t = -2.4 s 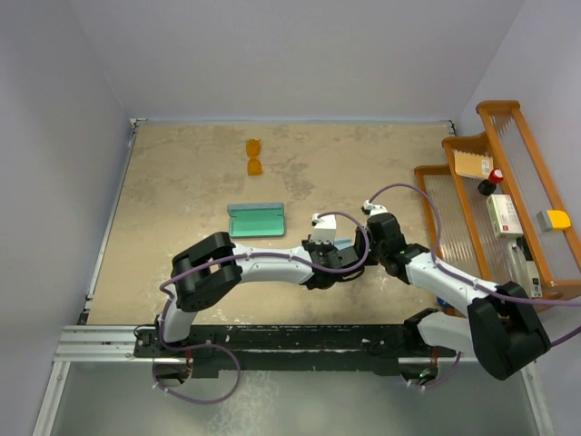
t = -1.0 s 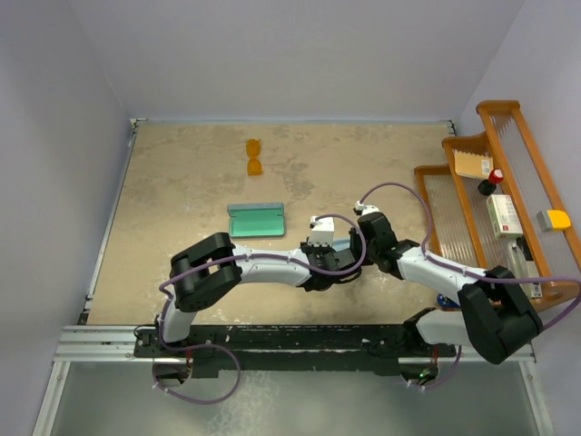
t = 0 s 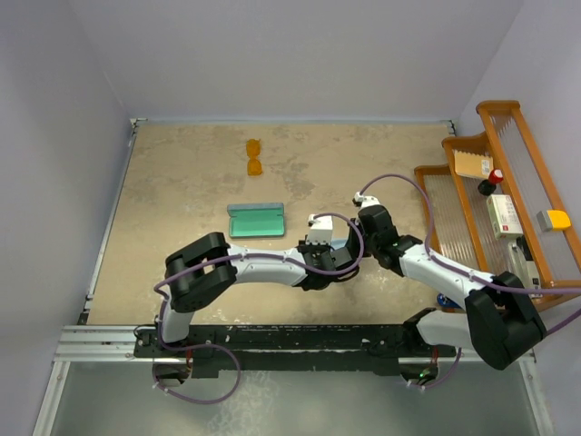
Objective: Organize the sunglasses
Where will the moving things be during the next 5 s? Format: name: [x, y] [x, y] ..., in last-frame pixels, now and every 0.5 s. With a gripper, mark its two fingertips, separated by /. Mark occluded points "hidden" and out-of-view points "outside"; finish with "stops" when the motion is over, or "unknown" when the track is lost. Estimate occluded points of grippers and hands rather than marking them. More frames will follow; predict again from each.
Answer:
robot's left gripper: [310, 255]/[312, 255] [306, 247]/[307, 247] [306, 236]/[307, 237] [308, 231]/[309, 231] [308, 234]/[310, 235] [308, 241]/[309, 241] [309, 245]/[311, 245] [307, 247]/[308, 247] stops
robot's right gripper: [345, 246]/[345, 246] [343, 242]/[343, 242] [341, 234]/[341, 234] [345, 229]/[345, 229] [346, 235]/[346, 235] [346, 238]/[346, 238] [347, 239]/[347, 239] stops

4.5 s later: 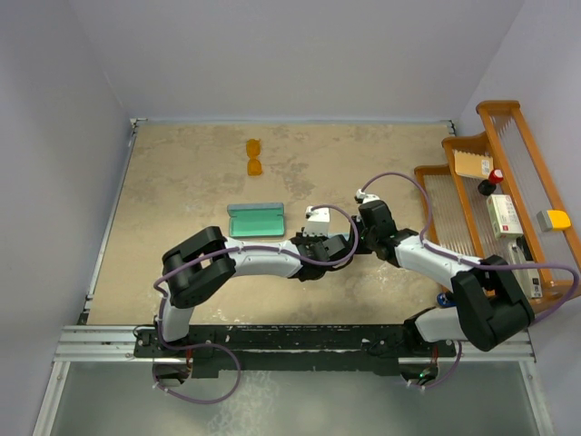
robot's left gripper: [307, 249]/[310, 250] [307, 251]/[308, 251] [304, 246]/[305, 246] [313, 237]/[314, 237] [306, 248]/[307, 248] [299, 253]/[300, 253] [293, 251]/[299, 250] [296, 254]/[302, 254] [296, 255]/[301, 255] [299, 256]/[302, 255] [303, 255]/[304, 255]

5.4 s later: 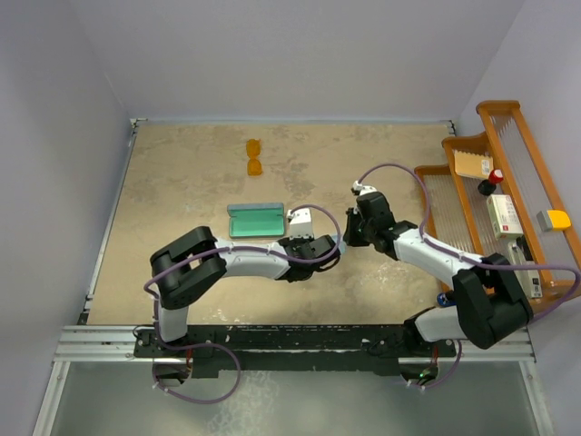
light blue cleaning cloth: [326, 245] [326, 245] [326, 245] [326, 245] [326, 245] [326, 245] [324, 244] [320, 242] hidden [283, 235] [273, 230]
robot's left gripper: [303, 255]/[304, 254] [304, 255]/[305, 255] [305, 255]/[306, 255] [305, 255]/[307, 255] [306, 255]/[307, 255] [306, 255]/[307, 255] [304, 256]/[305, 256] [299, 250]/[301, 250] [289, 237]/[291, 237] [268, 234]/[269, 234] [254, 228]/[255, 228]
robot's right gripper: [344, 238]/[346, 237] [343, 244]/[346, 243] [343, 248]/[347, 248] [342, 248]/[347, 247] [339, 249]/[342, 248] [340, 249]/[340, 249] [338, 245]/[338, 245] [332, 237]/[332, 237] [322, 236]/[322, 236] [301, 238]/[301, 238] [287, 232]/[287, 232]

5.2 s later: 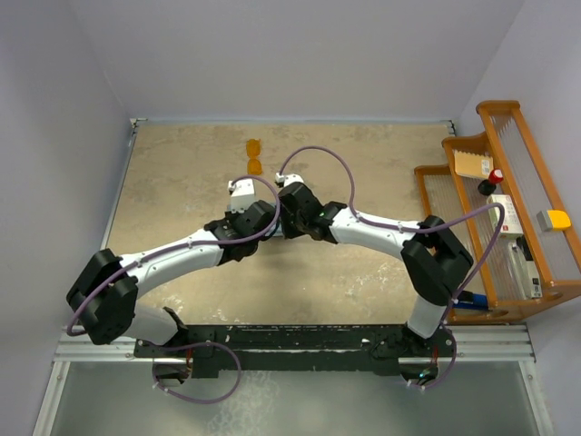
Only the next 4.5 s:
light blue cleaning cloth: [268, 228] [260, 224] [257, 221] [256, 221] [256, 219] [257, 218] [257, 224] stops
robot's left gripper: [247, 227]/[248, 227] [238, 225]/[239, 224] [235, 220]/[236, 220] [237, 219]/[238, 219] [238, 217]/[240, 216] [239, 217]/[240, 217] [239, 225]/[240, 225] [239, 230]/[240, 230] stops
robot's right gripper: [284, 230]/[284, 230] [277, 226]/[277, 226] [272, 222]/[272, 222] [274, 223]/[274, 223] [276, 219]/[276, 219] [276, 217]/[276, 217] [276, 224]/[276, 224] [276, 225]/[276, 225] stops

